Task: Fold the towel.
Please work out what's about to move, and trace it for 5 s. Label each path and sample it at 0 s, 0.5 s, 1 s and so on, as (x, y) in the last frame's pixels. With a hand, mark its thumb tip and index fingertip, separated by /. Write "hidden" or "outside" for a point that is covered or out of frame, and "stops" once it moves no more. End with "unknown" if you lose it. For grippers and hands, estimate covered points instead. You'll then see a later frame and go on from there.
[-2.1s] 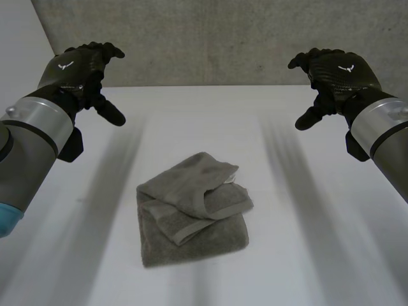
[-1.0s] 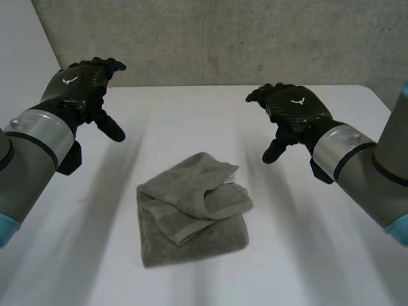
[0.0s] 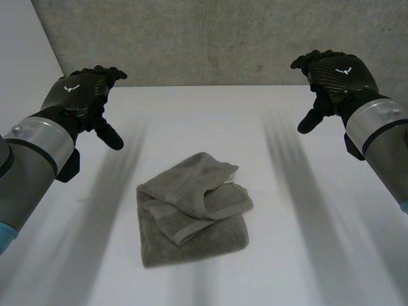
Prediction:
gray towel: (192, 213) (192, 213) (192, 213) (192, 213) (216, 182) (241, 171) (246, 140) (241, 183) (229, 193) (225, 193) (216, 165)
left hand: (120, 147)/(126, 77) (120, 149)/(126, 78) (114, 150)/(119, 80) (108, 150)/(111, 82) (139, 172)/(153, 124) (177, 187)/(193, 153) (159, 91)/(168, 73) (128, 147)/(140, 127) (146, 191)/(166, 146) (158, 209)/(176, 166) (152, 162)/(164, 130)
right hand: (301, 130)/(292, 66) (309, 125)/(302, 60) (250, 168)/(236, 125) (191, 212)/(170, 191) (253, 117)/(244, 95) (286, 129)/(278, 109) (301, 94)/(293, 75) (303, 123)/(293, 99) (303, 183)/(286, 144) (309, 181)/(294, 158) (310, 126)/(301, 110)

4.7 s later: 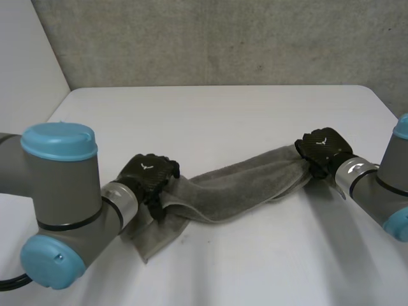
gray towel: (226, 193) (210, 146) (214, 49) (223, 171) (220, 178) (217, 184) (214, 191) (210, 123) (204, 149) (201, 168) (204, 164)
left hand: (160, 217)/(177, 177) (147, 126)/(156, 100) (131, 62)/(136, 45) (161, 169)/(171, 154) (154, 174)/(164, 159) (147, 180)/(157, 163) (140, 185)/(150, 168) (138, 124)/(146, 107) (141, 173)/(152, 157) (132, 193)/(144, 177) (117, 183)/(128, 166)
right hand: (310, 168)/(299, 152) (309, 99)/(302, 82) (305, 57)/(295, 41) (294, 192)/(275, 159) (296, 186)/(278, 160) (298, 180)/(281, 160) (300, 174)/(284, 161) (296, 118)/(285, 102) (290, 175)/(275, 158) (292, 192)/(278, 176) (299, 182)/(286, 168)

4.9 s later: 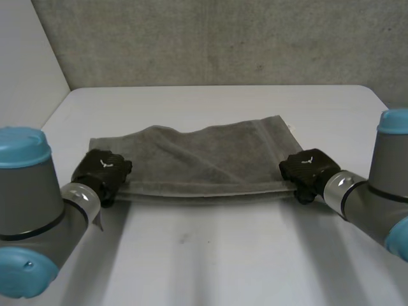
gray towel: (201, 164) (216, 166) (216, 107) (214, 99) (222, 150) (225, 167) (223, 189) (223, 185) (223, 185) (232, 185) (258, 187)
left hand: (117, 190)/(128, 173) (118, 153)/(128, 138) (109, 86)/(117, 71) (109, 106)/(118, 91) (117, 174)/(128, 161) (109, 184)/(121, 171) (111, 170)/(123, 159) (128, 154)/(144, 134) (126, 163)/(145, 116) (128, 172)/(149, 119) (127, 176)/(149, 123)
right hand: (297, 191)/(283, 177) (308, 145)/(297, 131) (323, 77)/(312, 61) (320, 113)/(310, 92) (315, 180)/(309, 160) (344, 176)/(334, 160) (346, 168)/(331, 155) (329, 148)/(317, 126) (355, 184)/(338, 140) (366, 193)/(352, 162) (376, 165)/(365, 146)

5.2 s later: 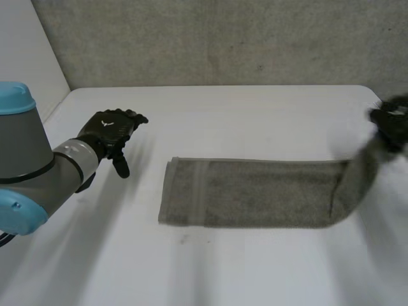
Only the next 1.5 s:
gray towel: (276, 189) (231, 191) (232, 191) (216, 188)
left hand: (125, 175)/(147, 121) (128, 168)/(151, 111) (203, 189)/(228, 134) (169, 192)/(188, 136)
right hand: (384, 138)/(372, 118) (180, 205)/(164, 189) (284, 229)/(260, 177) (219, 209)/(200, 181)

